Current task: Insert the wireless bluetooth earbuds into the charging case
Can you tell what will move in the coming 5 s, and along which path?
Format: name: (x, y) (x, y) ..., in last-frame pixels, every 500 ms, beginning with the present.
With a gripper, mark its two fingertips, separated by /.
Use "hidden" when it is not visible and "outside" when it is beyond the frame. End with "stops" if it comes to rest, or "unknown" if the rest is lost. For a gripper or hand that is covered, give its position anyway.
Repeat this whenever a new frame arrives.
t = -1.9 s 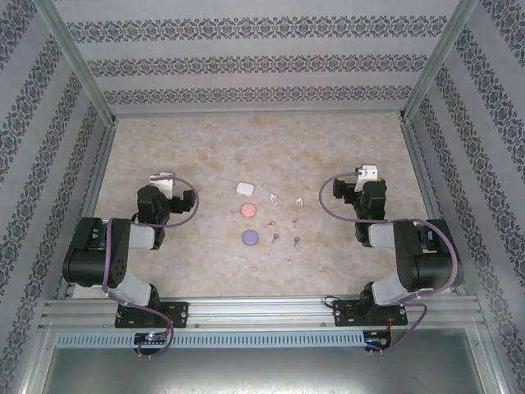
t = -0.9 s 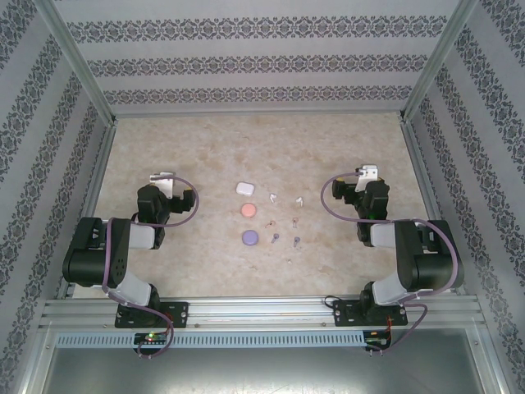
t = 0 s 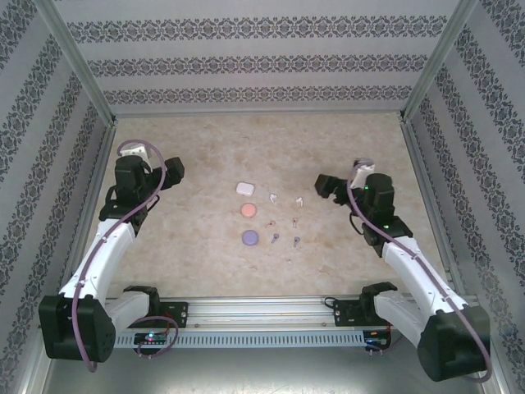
purple round charging case: (250, 237) (250, 237) (250, 237) (250, 237) (250, 237) (250, 237) (250, 237) (249, 236) (245, 228) (238, 192) (232, 171)
robot's left gripper: (149, 170)/(177, 162) (156, 188)/(179, 172) (163, 191)/(186, 177) (163, 189)/(186, 174) (161, 190)/(184, 174) (161, 191)/(183, 174) (161, 191)/(183, 175) (161, 194)/(183, 177) (161, 192)/(183, 176) (184, 194)/(198, 182) (204, 187)/(214, 182)
robot's right gripper: (320, 176)/(343, 180) (285, 202)/(313, 198) (255, 217)/(276, 209) (244, 236)/(263, 226) (241, 242)/(259, 232) (243, 242)/(259, 232) (242, 244)/(256, 235) (243, 244)/(254, 236) (234, 229)/(246, 223) (240, 163)/(251, 170) (227, 165)/(234, 175)

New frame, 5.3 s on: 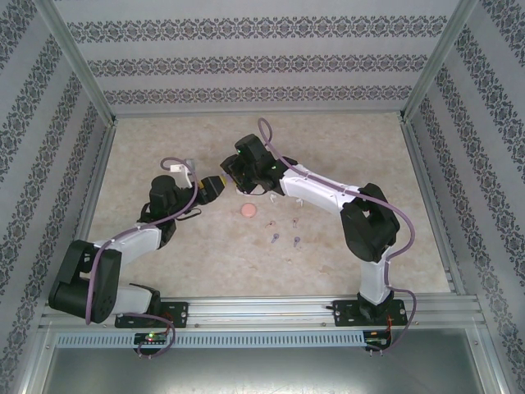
purple round charging case: (231, 172) (228, 172) (228, 172) (228, 172) (228, 171) (232, 169) (241, 167) stops
robot's left gripper: (215, 182)/(225, 179) (221, 180)/(229, 179) (223, 177)/(230, 176) (224, 176)/(229, 175) (225, 173)/(227, 173) (231, 169)/(233, 168) (240, 169)/(242, 169) (242, 172)/(244, 173) stops
robot's right gripper: (226, 169)/(233, 179) (224, 166)/(231, 177) (224, 167)/(231, 177) (223, 167)/(230, 178) (221, 164)/(230, 178) (252, 154)/(266, 167) (252, 174)/(265, 172) (247, 171)/(258, 170) (263, 168)/(274, 170) (244, 163)/(254, 162) (255, 166)/(264, 167)

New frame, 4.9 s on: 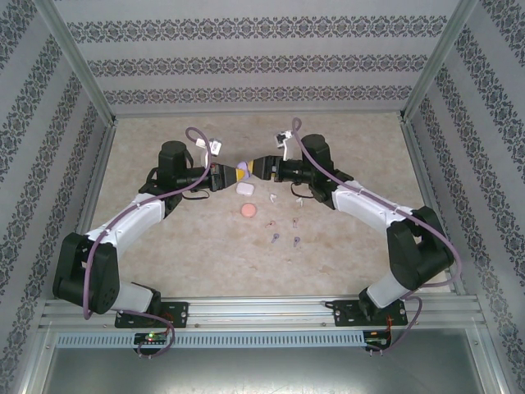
robot's left gripper: (242, 173)/(244, 174) (243, 171)/(244, 172) (243, 172)/(245, 173) (244, 173)/(245, 174) (244, 172)/(245, 173) (243, 171)/(245, 172) (231, 157)/(244, 163) (233, 165)/(244, 174) (238, 178)/(244, 183) (241, 182)/(245, 185) (245, 184)/(247, 186)
robot's right gripper: (250, 166)/(259, 166) (261, 173)/(270, 175) (254, 169)/(260, 168) (252, 171)/(257, 170) (251, 170)/(254, 170) (251, 169)/(251, 169) (259, 166)/(260, 166) (260, 170)/(261, 170) (253, 179)/(253, 179) stops

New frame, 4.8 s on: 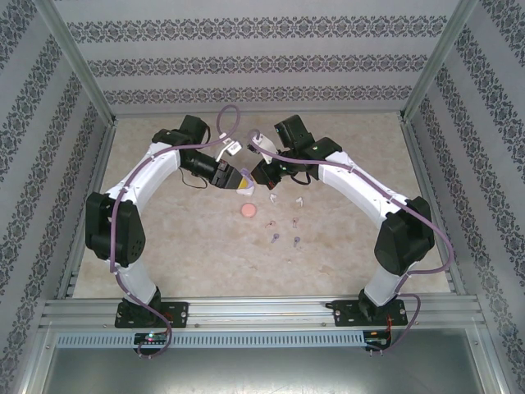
purple round charging case: (246, 178) (241, 176) (235, 175) (220, 166) (202, 158) (197, 155) (197, 154) (199, 154) (203, 155) (207, 157) (208, 158)
robot's left gripper: (243, 183)/(247, 186) (245, 185)/(247, 186) (237, 181)/(239, 183) (222, 167)/(225, 169) (208, 161)/(212, 162) (200, 155)/(205, 156) (201, 155)/(206, 157) (204, 156)/(209, 158) (208, 158)/(212, 159) (211, 160)/(216, 161) (213, 160)/(217, 162)
robot's right gripper: (252, 177)/(252, 177) (251, 177)/(251, 177) (267, 182)/(280, 175) (268, 212)/(284, 213) (271, 227)/(284, 231) (274, 233)/(285, 237) (272, 234)/(282, 237) (274, 235)/(282, 238) (276, 236)/(281, 238) (263, 235)/(268, 235) (259, 244)/(266, 242)

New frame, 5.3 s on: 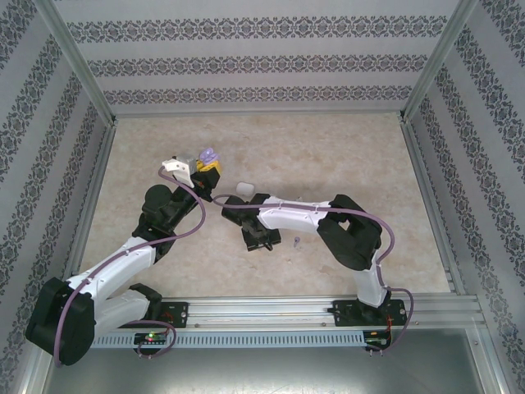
purple round charging case: (208, 158) (208, 158) (208, 158) (208, 158) (209, 158) (210, 158) (212, 158) (213, 158) (212, 158) (205, 165) (216, 178)
robot's left gripper: (213, 160)/(217, 162) (213, 160)/(217, 162) (213, 160)/(217, 162) (214, 160)/(218, 162) (215, 161)/(219, 163) (215, 161)/(219, 163) (216, 160)/(220, 162) (217, 161)/(221, 163) (217, 160)/(221, 162) (210, 168)/(214, 170) (218, 182)/(222, 185)
robot's right gripper: (257, 245)/(271, 241) (255, 244)/(267, 246) (259, 243)/(268, 246) (261, 242)/(268, 244) (260, 241)/(268, 245) (261, 242)/(268, 245) (260, 242)/(266, 246) (260, 243)/(266, 247) (262, 243)/(265, 245) (265, 221)/(268, 222) (276, 180)/(278, 180)

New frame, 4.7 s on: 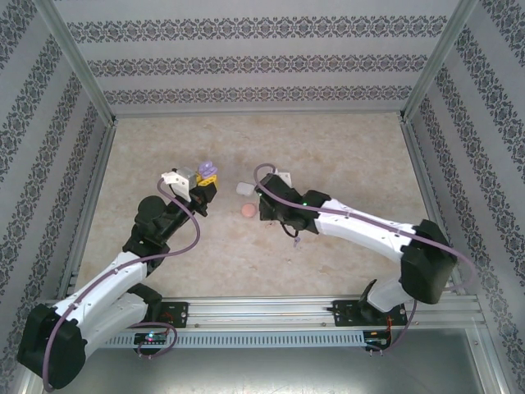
purple round charging case: (207, 170) (222, 183) (244, 181) (245, 177) (246, 175) stops
robot's left gripper: (211, 173)/(216, 176) (227, 186)/(230, 189) (248, 184)/(250, 189) (248, 181)/(250, 186) stops
robot's right gripper: (268, 204)/(271, 204) (273, 170)/(276, 170) (265, 162)/(268, 161) (258, 167)/(261, 165) (254, 177)/(256, 175) (249, 175)/(251, 173) (249, 172)/(251, 171) (250, 174)/(252, 172) (248, 177)/(250, 176) (244, 180)/(249, 175) (241, 183)/(252, 173)

